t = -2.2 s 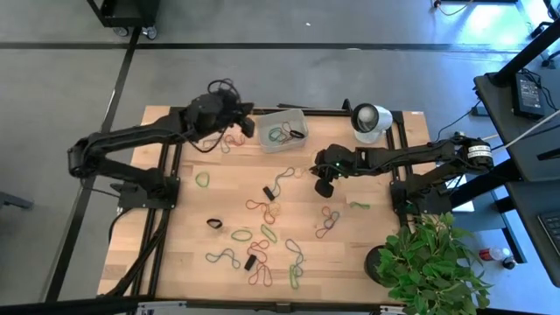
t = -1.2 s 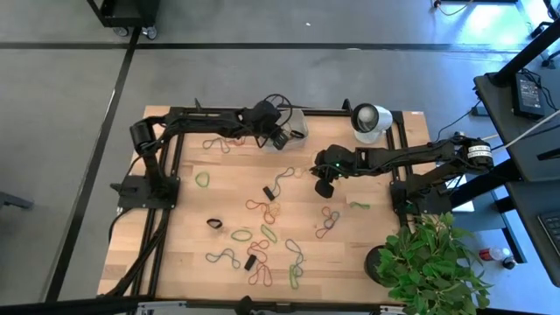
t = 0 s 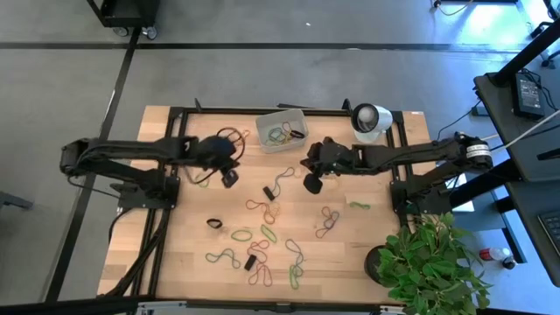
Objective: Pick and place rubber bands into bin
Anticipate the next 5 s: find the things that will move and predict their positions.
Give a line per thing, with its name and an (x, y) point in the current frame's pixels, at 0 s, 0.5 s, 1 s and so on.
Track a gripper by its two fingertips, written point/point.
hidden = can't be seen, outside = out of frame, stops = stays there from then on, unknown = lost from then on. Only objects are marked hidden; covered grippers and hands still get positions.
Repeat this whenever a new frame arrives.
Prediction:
wide black band: (269, 193) hidden hidden hidden hidden hidden hidden hidden hidden hidden (284, 136)
robot's left gripper: (239, 166)/(239, 166) (232, 177)/(232, 177) (228, 183)/(228, 183) (227, 185)/(227, 186) (227, 186)/(227, 186) (230, 174)/(230, 174) (230, 163)/(230, 163) (232, 166)/(232, 166) (233, 173)/(233, 174) (233, 184)/(233, 184) (234, 195)/(234, 195)
robot's right gripper: (300, 164)/(300, 164) (273, 175)/(273, 174) (266, 194)/(270, 189) (268, 197)/(271, 193) (269, 178)/(270, 178) (277, 135)/(277, 135) (281, 136)/(281, 135) (286, 136)/(289, 129) (285, 123)/(286, 123) (289, 170)/(290, 170) (308, 202)/(308, 201)

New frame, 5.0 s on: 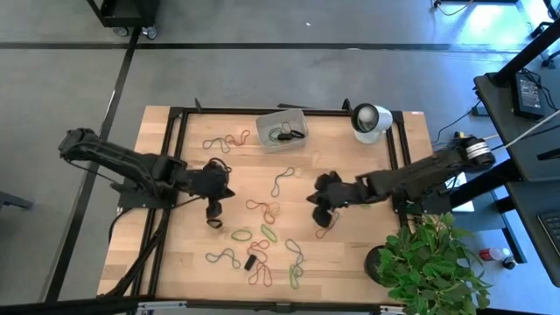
robot's left gripper: (234, 195)/(234, 195) (224, 209)/(224, 209) (211, 220)/(217, 224) (213, 223)/(220, 227) (230, 223)/(230, 223) (254, 186)/(254, 186) (276, 134)/(276, 134) (281, 128)/(281, 128) (278, 128)/(280, 133) (274, 122)/(276, 126) (260, 171)/(260, 171)
robot's right gripper: (308, 202)/(308, 201) (324, 211)/(324, 211) (329, 219)/(329, 218) (330, 222)/(330, 222) (332, 226)/(332, 226) (330, 221)/(330, 221) (325, 200)/(325, 200) (322, 186)/(322, 186) stops

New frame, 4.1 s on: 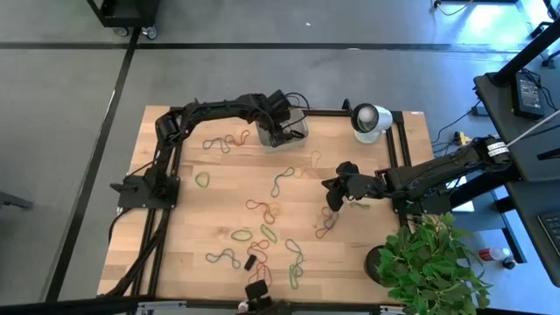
red rubber band: (262, 210) (262, 210) (262, 210) (262, 210) (262, 210) (262, 210) (263, 211) (264, 212) hidden (292, 190) hidden
robot's left gripper: (277, 126)/(279, 132) (272, 126)/(274, 129) (258, 181)/(258, 181) (239, 191)/(239, 191) (225, 192)/(225, 192) (222, 195)/(222, 195) (222, 196)/(222, 196) (221, 197)/(221, 197) (223, 193)/(223, 193) (227, 179)/(227, 179) (228, 167)/(228, 167)
robot's right gripper: (322, 184)/(322, 184) (322, 184)/(322, 184) (321, 184)/(321, 183) (306, 181)/(306, 180) (262, 197)/(264, 193) (255, 212)/(258, 203) (262, 205)/(262, 205) (267, 197)/(267, 196) (284, 186)/(284, 186) (300, 170)/(300, 170) (295, 162)/(295, 162)

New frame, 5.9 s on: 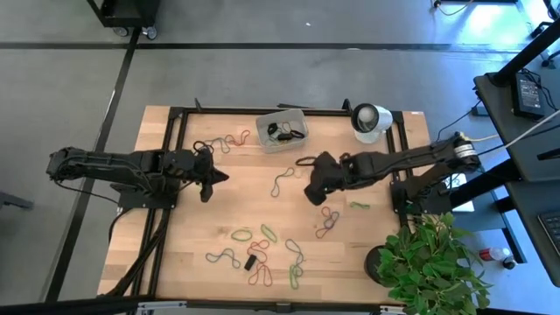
robot's left gripper: (229, 178)/(229, 178) (229, 181)/(229, 181) (229, 180)/(229, 180) (229, 179)/(229, 179) (229, 183)/(229, 183) (244, 194)/(244, 194) (259, 218)/(260, 218) (256, 236)/(258, 243) (256, 239)/(257, 242) (260, 242)/(262, 247) (257, 243)/(258, 245)
robot's right gripper: (319, 179)/(319, 179) (290, 204)/(290, 204) (301, 190)/(302, 189) (303, 199)/(307, 194) (310, 209)/(315, 203) (329, 208)/(330, 207) (349, 205)/(350, 205) stops

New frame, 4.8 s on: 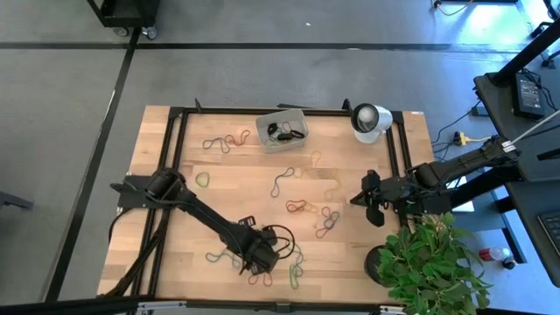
robot's left gripper: (257, 242)/(258, 248) (261, 231)/(261, 231) (269, 182)/(269, 182) (284, 132)/(284, 132) (282, 133)/(282, 133) (282, 131)/(282, 136) (276, 117)/(278, 122) (252, 150)/(252, 150) (234, 181)/(234, 181) (223, 182)/(223, 182) (222, 186)/(222, 186)
robot's right gripper: (351, 203)/(351, 203) (349, 203)/(349, 202) (342, 197)/(342, 196) (327, 190)/(329, 185) (330, 182)/(337, 178) (334, 184)/(340, 180) (336, 183)/(336, 182) (334, 182)/(334, 182) (329, 184)/(329, 184) (295, 145)/(295, 145) (277, 122)/(278, 121)

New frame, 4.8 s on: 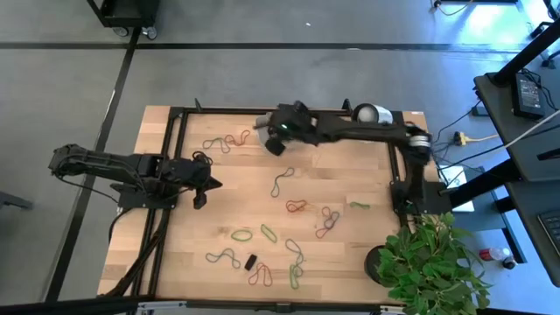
robot's left gripper: (222, 186)/(222, 186) (221, 187)/(221, 187) (224, 182)/(224, 182) (229, 161)/(231, 165) (210, 140)/(218, 145) (208, 143)/(215, 147) (211, 143)/(212, 144) (212, 147)/(213, 147) (224, 139)/(224, 139) (259, 111)/(259, 111) (281, 121)/(281, 121)
robot's right gripper: (276, 124)/(276, 124) (283, 134)/(286, 130) (290, 127)/(294, 121) (308, 167)/(310, 163) (316, 190)/(318, 187) stops

